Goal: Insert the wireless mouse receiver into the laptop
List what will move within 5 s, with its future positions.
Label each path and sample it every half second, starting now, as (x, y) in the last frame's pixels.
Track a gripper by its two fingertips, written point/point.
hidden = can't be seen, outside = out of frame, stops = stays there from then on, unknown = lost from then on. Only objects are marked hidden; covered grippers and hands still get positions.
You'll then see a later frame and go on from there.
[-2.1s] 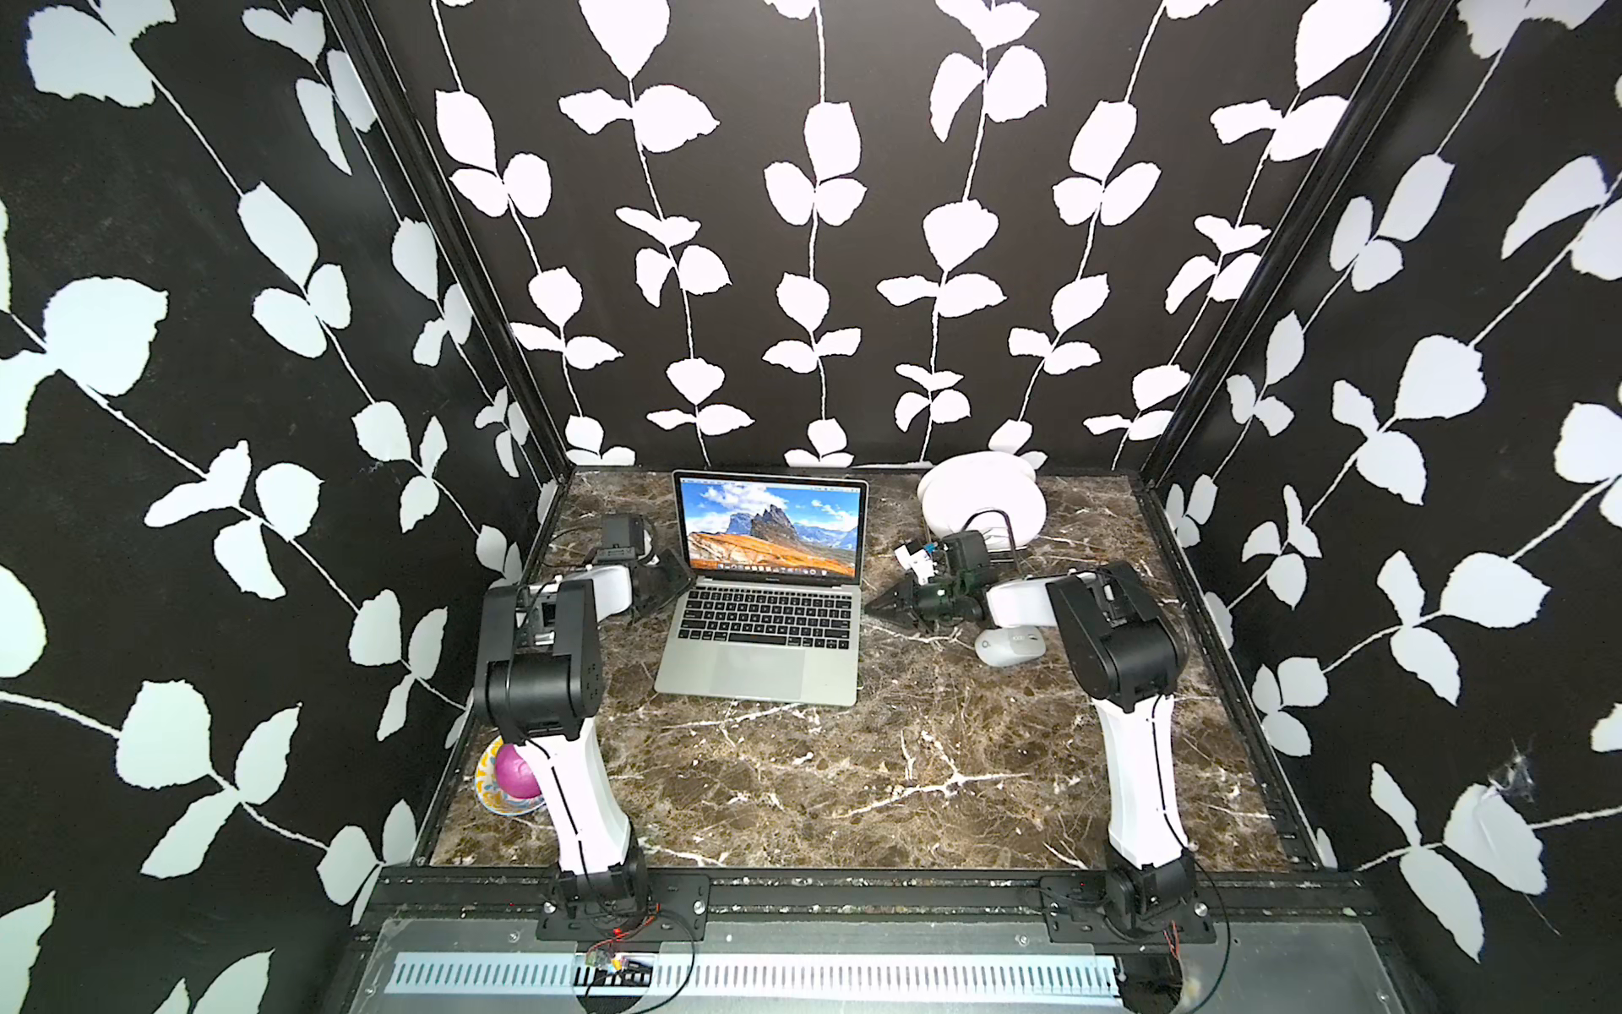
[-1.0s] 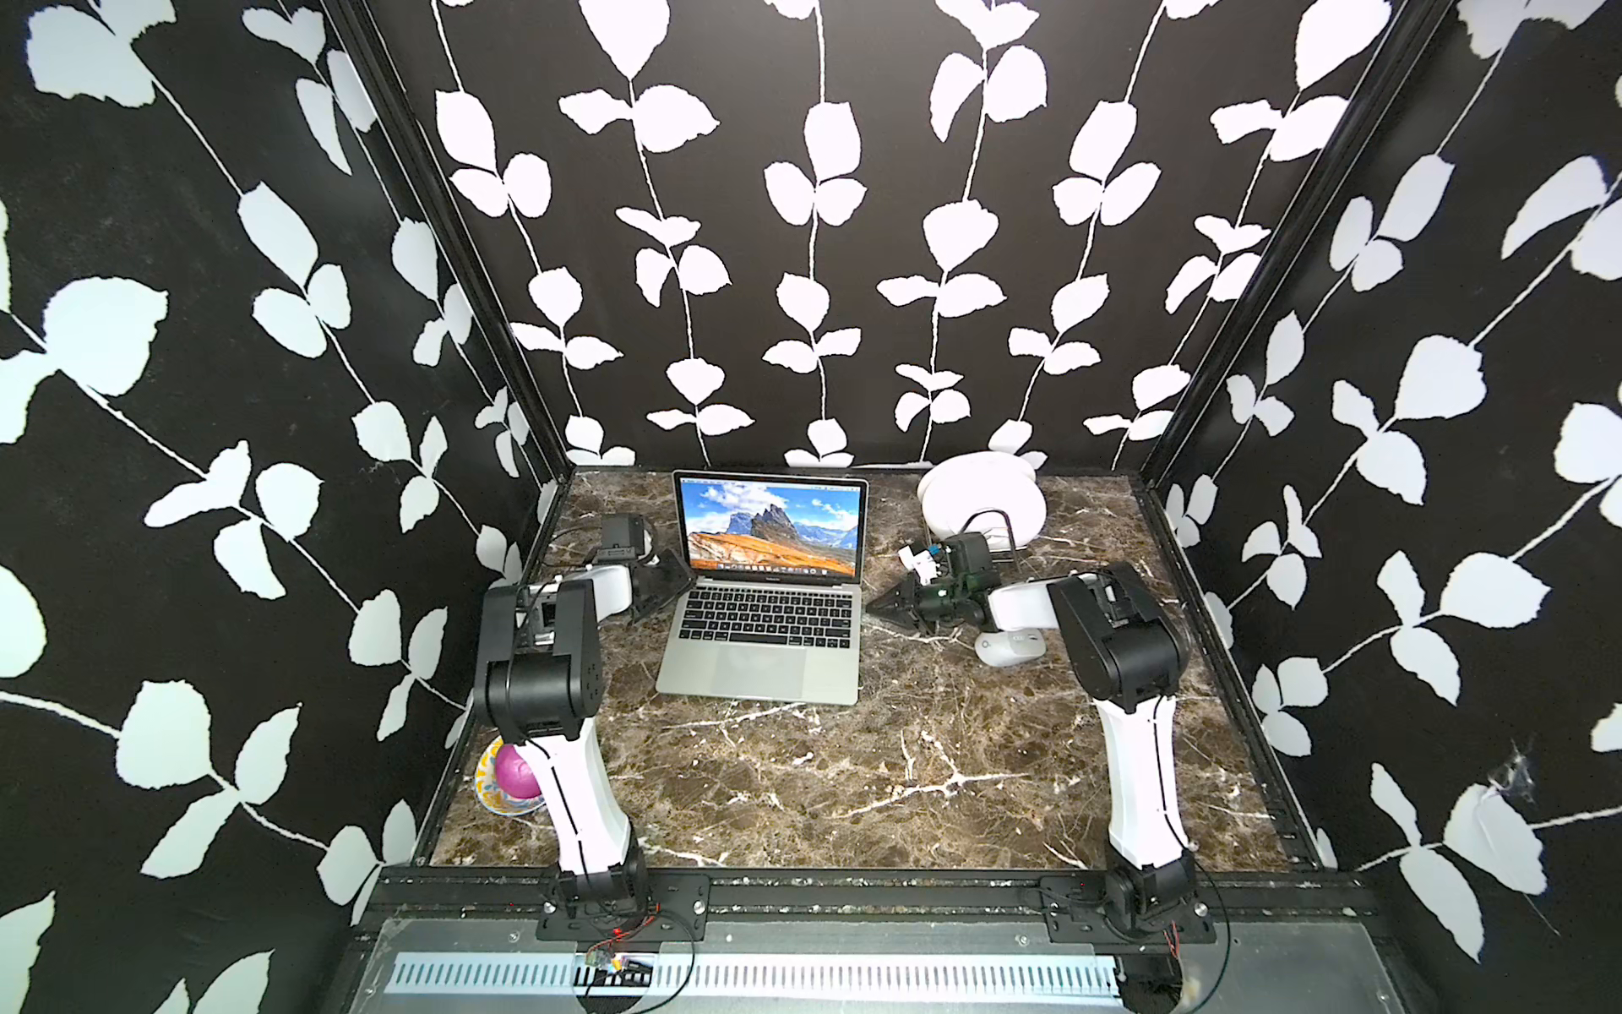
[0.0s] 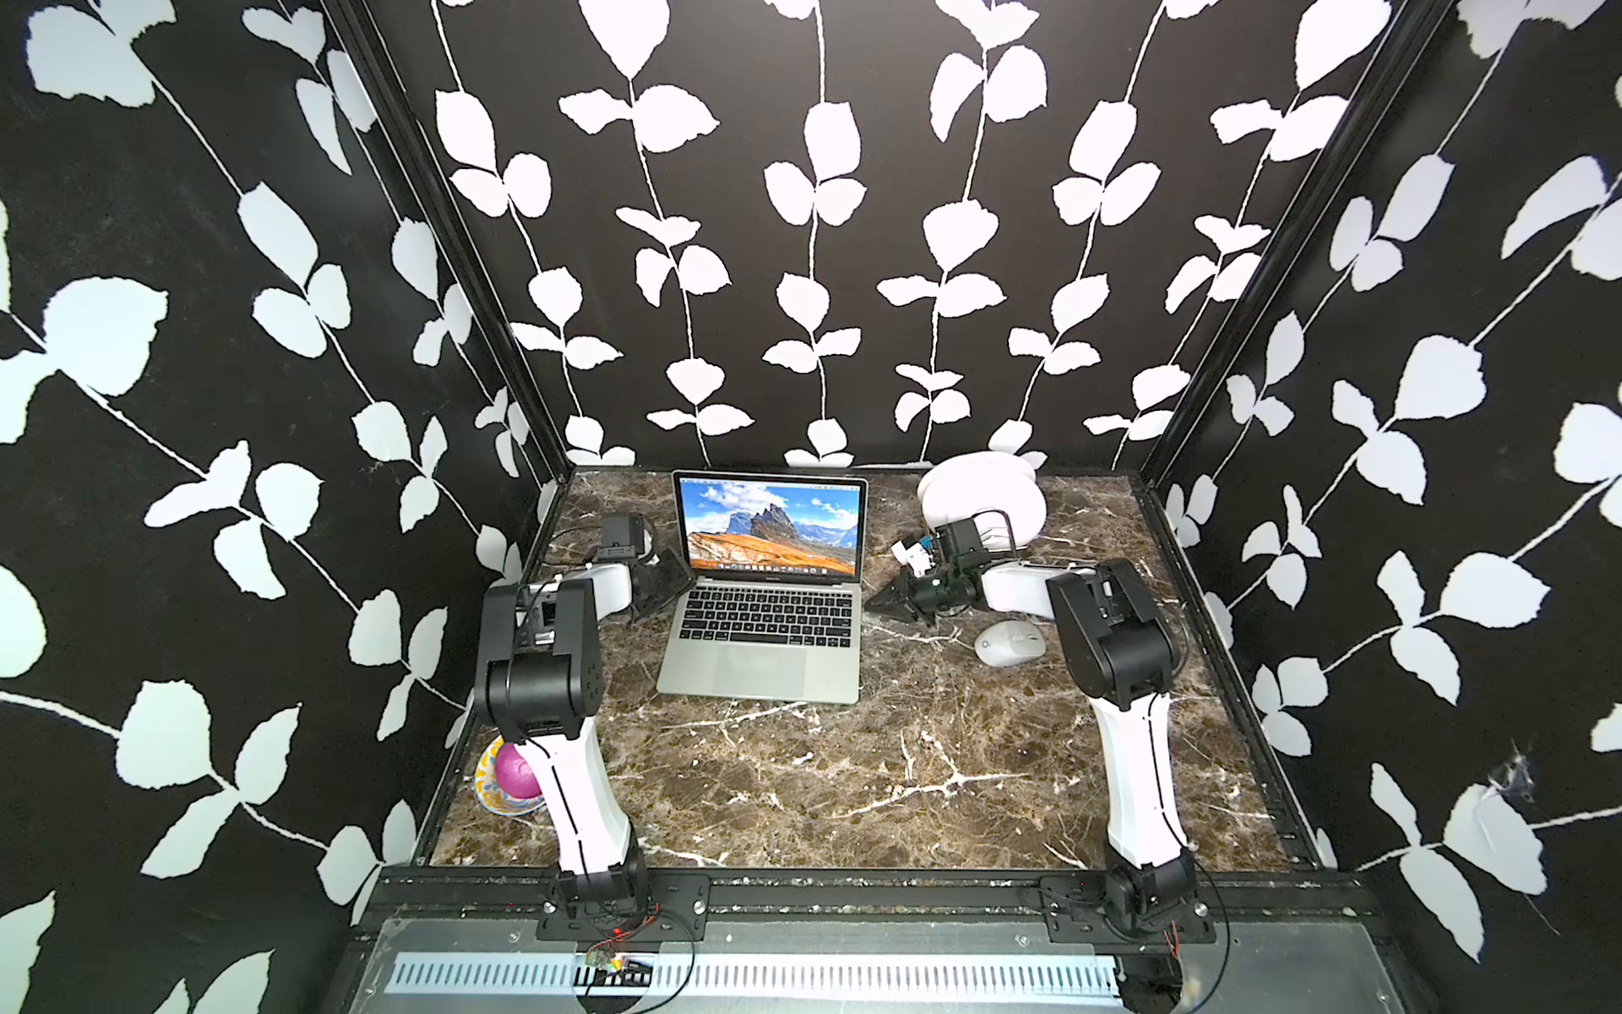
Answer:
robot's right gripper: (864, 609)/(866, 610) (862, 608)/(866, 612) (864, 612)/(866, 613) (869, 609)/(871, 611) (869, 607)/(870, 609) (866, 607)/(868, 608) (867, 608)/(868, 609) (864, 610)/(865, 612) (860, 608)/(861, 609) (850, 592)/(850, 593) (830, 612)/(831, 613)

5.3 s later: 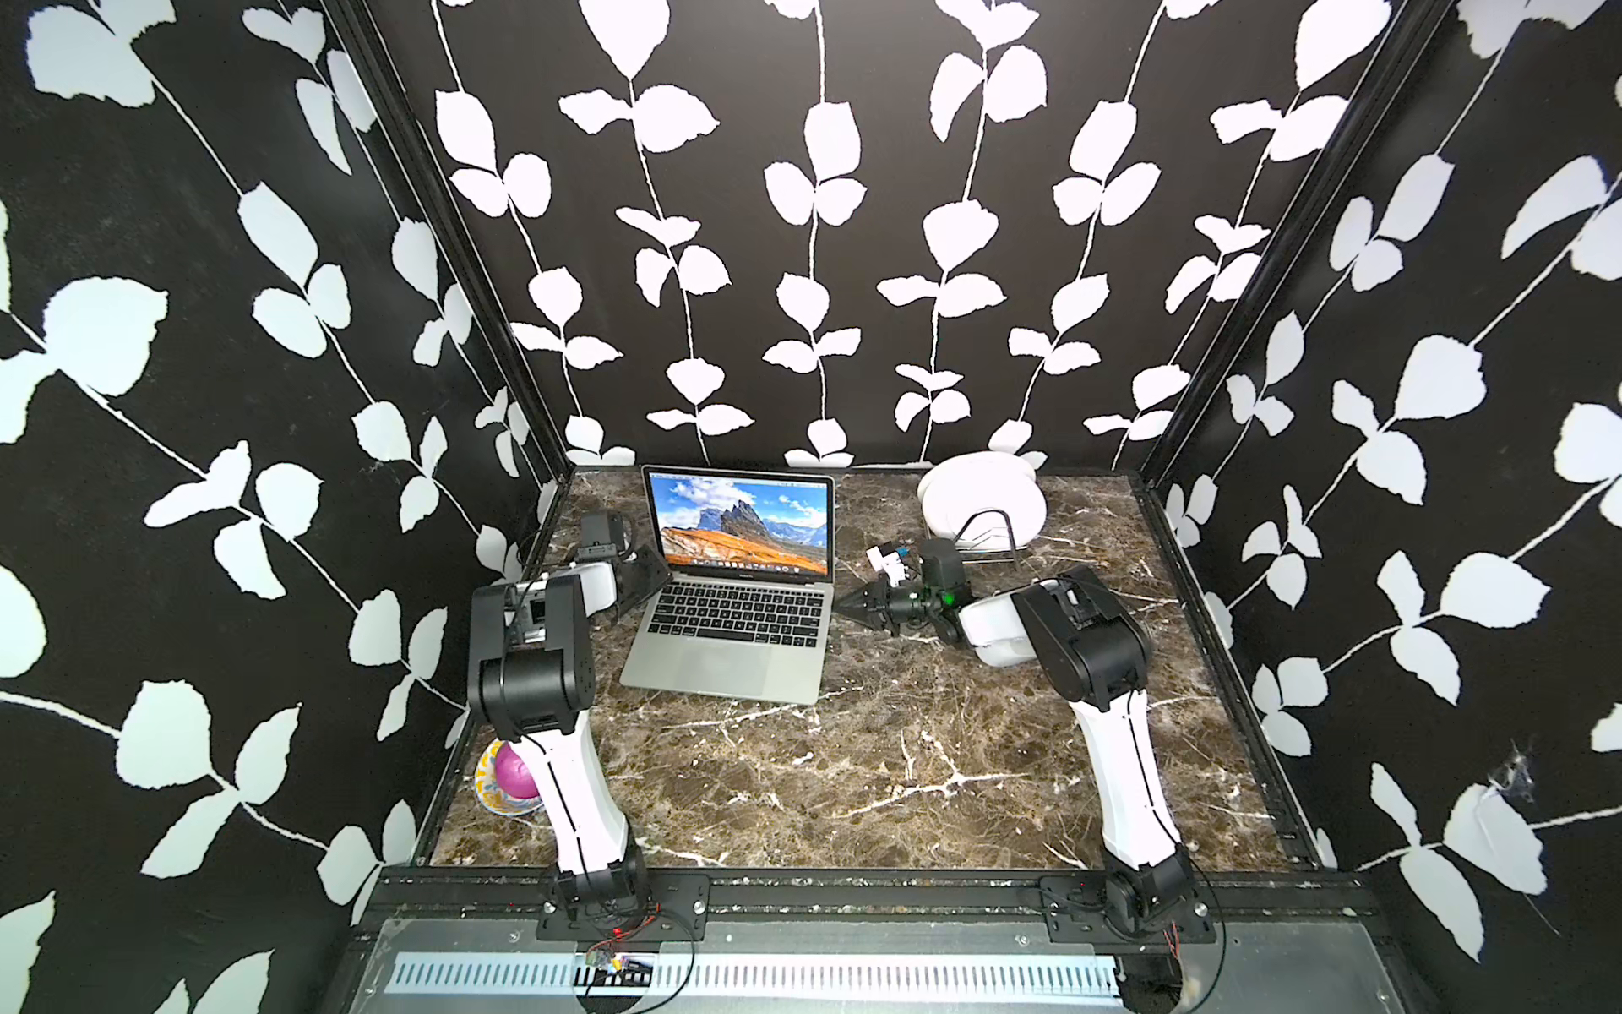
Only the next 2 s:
robot's left gripper: (659, 587)/(674, 574) (667, 586)/(682, 573) (657, 582)/(695, 561) (529, 581)/(599, 562) (567, 614)/(631, 602)
robot's right gripper: (830, 609)/(831, 611) (852, 627)/(855, 628) (874, 615)/(922, 620) (1055, 570)/(1109, 579) (1058, 590)/(1126, 603)

